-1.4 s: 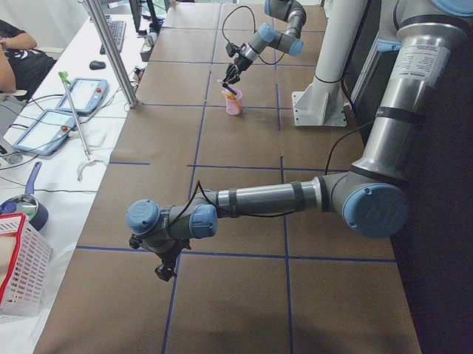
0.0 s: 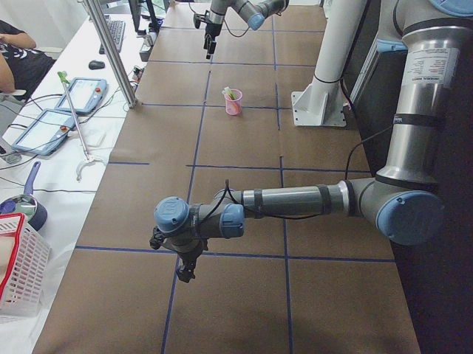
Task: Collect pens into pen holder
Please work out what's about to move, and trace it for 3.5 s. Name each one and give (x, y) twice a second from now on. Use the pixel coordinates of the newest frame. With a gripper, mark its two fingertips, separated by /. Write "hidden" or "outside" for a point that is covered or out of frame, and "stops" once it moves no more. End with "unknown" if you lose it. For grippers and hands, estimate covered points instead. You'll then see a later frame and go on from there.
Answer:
robot's left gripper: (193, 276)/(205, 251) (214, 277)/(224, 251) stops
robot's right gripper: (208, 60)/(206, 51) (203, 48)/(201, 40) (203, 33)/(201, 26) (212, 16)/(210, 10) (227, 7)/(225, 2) (236, 5)/(234, 0) stops

